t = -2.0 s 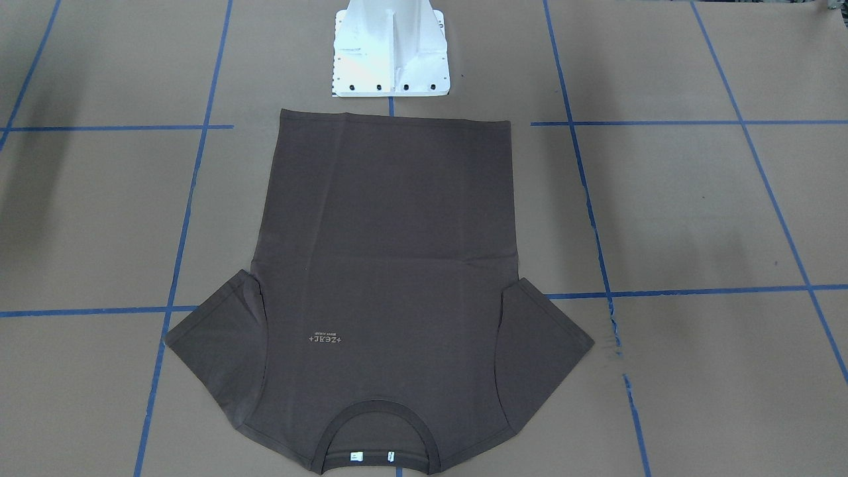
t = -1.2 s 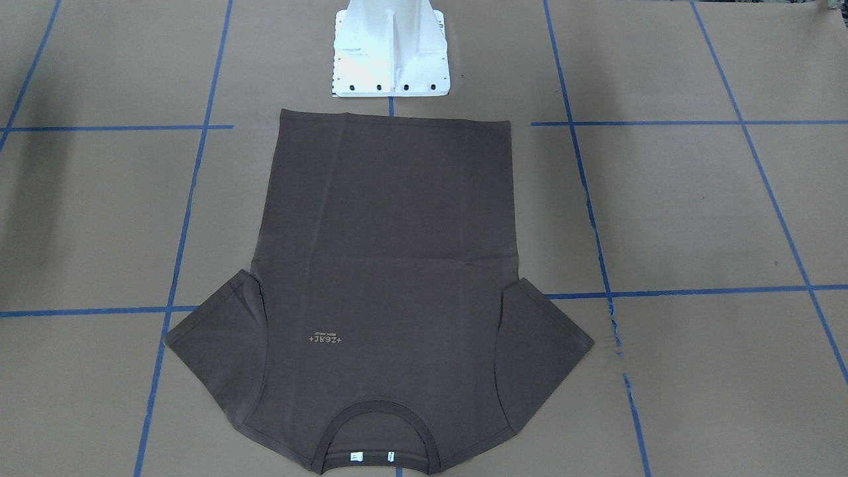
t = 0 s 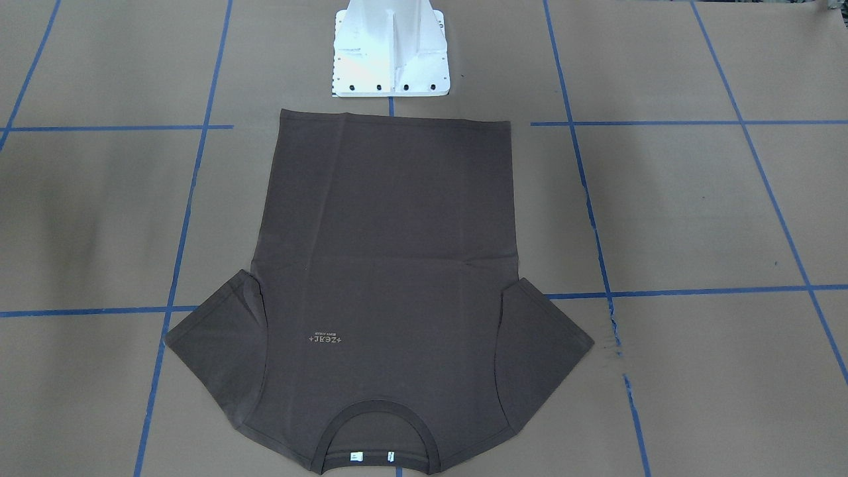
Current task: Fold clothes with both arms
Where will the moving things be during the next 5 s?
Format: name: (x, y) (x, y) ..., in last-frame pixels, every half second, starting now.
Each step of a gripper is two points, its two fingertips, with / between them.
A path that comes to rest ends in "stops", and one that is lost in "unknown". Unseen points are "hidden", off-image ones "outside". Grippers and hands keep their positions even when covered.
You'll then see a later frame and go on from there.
robot's right gripper: outside (133, 347)/(86, 353) (179, 345)/(144, 348) (192, 340)/(160, 343) (193, 339)/(162, 342) (193, 339)/(165, 342) (187, 342)/(186, 342) (229, 346)/(228, 346) (290, 338)/(289, 338) (304, 341)/(298, 340) (317, 344)/(266, 343)

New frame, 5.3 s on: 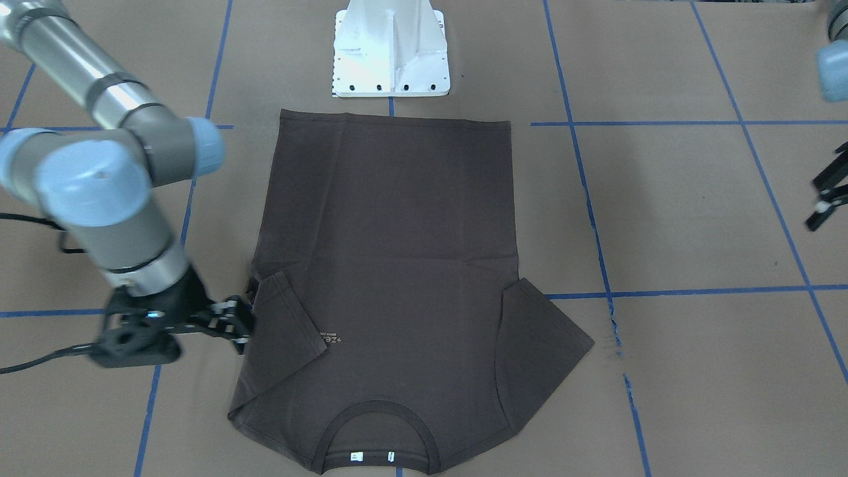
robot's left gripper: outside/(810, 231) (748, 311)/(697, 296) (641, 341)/(617, 338) (607, 344)/(586, 343) (601, 344)/(581, 343) (599, 345)/(579, 345) (591, 343)/(577, 343) (572, 342)/(571, 342) (532, 334)/(531, 334) (480, 316)/(479, 316) (468, 321)/(466, 321)
robot's right gripper: (242, 349)/(181, 354) (65, 335)/outside outside outside outside stops

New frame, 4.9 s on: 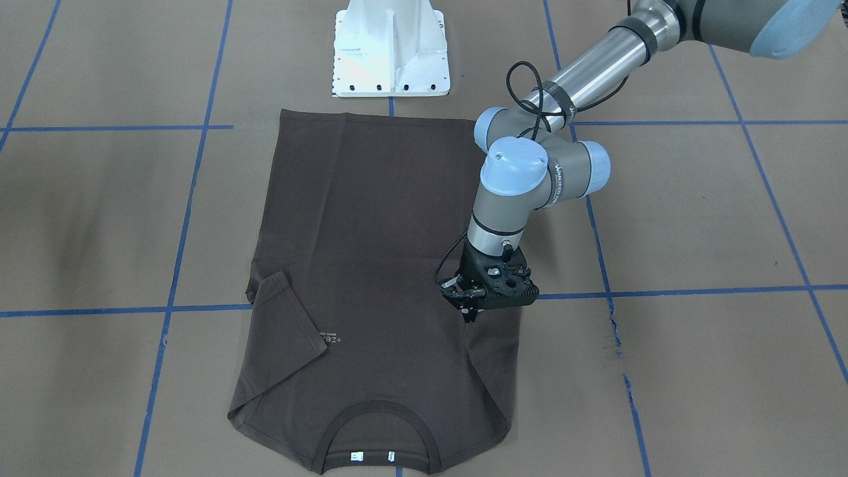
robot's left gripper: (468, 319)/(467, 319) (472, 323)/(464, 324) (499, 300)/(456, 295) (496, 242)/(450, 230) (496, 184)/(454, 174) (509, 139)/(476, 135) (506, 128)/(484, 127) (512, 129)/(490, 128) (513, 128)/(493, 128) (502, 128)/(500, 128) (497, 122)/(496, 122)
robot's right gripper: outside outside (96, 273)/(38, 280) (238, 186)/(193, 185) (293, 114)/(255, 114) (301, 101)/(263, 102) (300, 101)/(263, 102) (301, 101)/(263, 101) (301, 101)/(263, 101) (301, 101)/(263, 101) (294, 106)/(264, 102)

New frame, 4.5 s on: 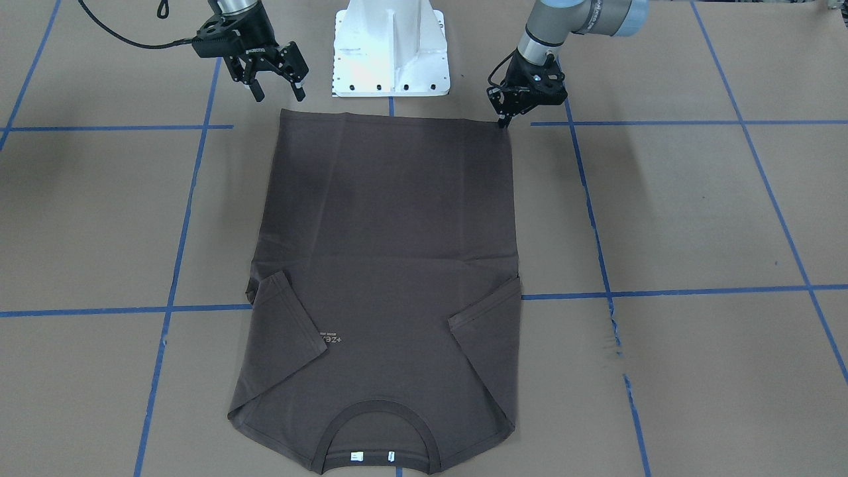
dark brown t-shirt: (382, 293) (382, 293) (382, 293) (382, 293) (382, 293) (384, 283) (391, 257) (395, 218) (399, 186) (406, 220) (411, 248)
robot's left gripper: (502, 128)/(500, 128) (497, 122)/(496, 122) (493, 116)/(492, 116) (492, 113)/(491, 113) (491, 111)/(490, 111) (491, 111)/(490, 111) (485, 61)/(484, 61) outside (501, 38)/(500, 38) (530, 129)/(528, 129) (543, 219)/(541, 219)
robot's right gripper: (301, 101)/(263, 101) (294, 106)/(264, 102) (291, 110)/(266, 105) (292, 113)/(270, 108) (293, 116)/(276, 112) (285, 117)/(284, 117) (280, 84)/(279, 83) (266, 18)/(265, 18) (262, 52)/(261, 52) (257, 133)/(256, 133) (273, 242)/(272, 242)

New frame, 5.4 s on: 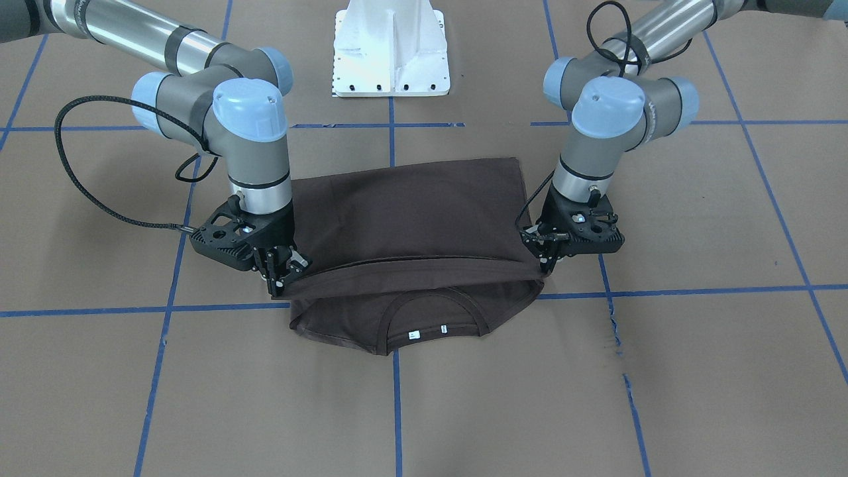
dark brown t-shirt: (412, 249) (412, 250) (412, 250) (411, 250) (410, 250) (409, 250) (409, 250) (409, 250) (409, 250) (438, 275) (473, 305)
robot's left gripper: (546, 269)/(545, 269) (546, 279)/(545, 279) (551, 279)/(538, 278) (572, 256)/(524, 247) (554, 197)/(515, 192) (521, 176)/(502, 174) (522, 171)/(503, 170) (518, 168)/(506, 168) (512, 166)/(511, 166) (564, 213)/(564, 213) (628, 334)/(627, 334)
robot's right gripper: (279, 291)/(278, 291) (272, 300)/(271, 299) (275, 304)/(264, 299) (293, 304)/(247, 291) stops

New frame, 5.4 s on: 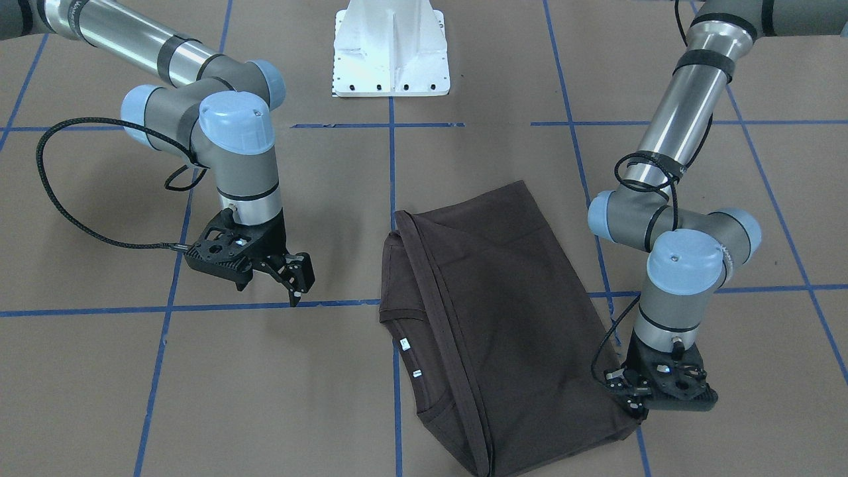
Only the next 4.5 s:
dark brown t-shirt: (504, 331) (504, 331) (504, 331) (504, 331) (504, 331) (504, 331) (480, 322) (451, 311) (407, 281) (375, 258)
robot's left gripper: (639, 414)/(638, 414) (652, 399)/(614, 392) (658, 389)/(603, 378) (659, 388)/(603, 377) (659, 388)/(604, 377) (660, 387)/(604, 376) (659, 386)/(603, 375) (656, 386)/(600, 375) stops
robot's right gripper: (294, 303)/(246, 289) (325, 304)/(278, 289) (397, 313)/(352, 300) (406, 308)/(373, 299) (403, 303)/(379, 297) (397, 301)/(383, 298) (387, 293)/(386, 293) (354, 260)/(353, 260) (304, 203)/(303, 203) (288, 196)/(287, 196)

